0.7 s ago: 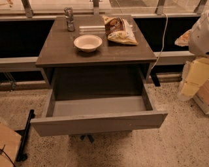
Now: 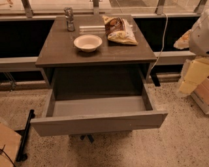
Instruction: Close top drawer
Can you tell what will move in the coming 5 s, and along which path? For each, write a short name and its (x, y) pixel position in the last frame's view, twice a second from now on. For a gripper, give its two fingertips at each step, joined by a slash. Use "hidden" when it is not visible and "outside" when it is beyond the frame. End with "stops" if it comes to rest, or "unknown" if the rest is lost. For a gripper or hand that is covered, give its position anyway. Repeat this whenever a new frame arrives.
gray top drawer: (99, 99) (99, 99) (99, 99) (99, 99) (99, 99) (99, 98) (98, 96) (98, 95) (97, 90) (97, 86) (97, 84)
robot gripper with yellow fingers: (174, 46)/(180, 95) (162, 73)/(167, 92) (155, 93)/(159, 101) (150, 109)/(153, 115) (146, 121)/(149, 126) (143, 128)/(146, 132) (140, 128)/(143, 132) (139, 129)/(142, 133) (137, 125)/(140, 129) (135, 118)/(137, 122) (134, 111)/(136, 114)

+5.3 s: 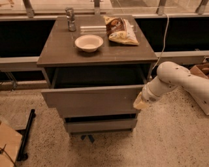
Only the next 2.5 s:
gray top drawer: (97, 83) (96, 80) (96, 77) stops
robot gripper with yellow fingers: (134, 105)/(136, 108) (133, 97)/(136, 100) (134, 93)/(136, 96) (133, 94)/(136, 96) (135, 88)/(136, 103) (136, 82)/(137, 109)

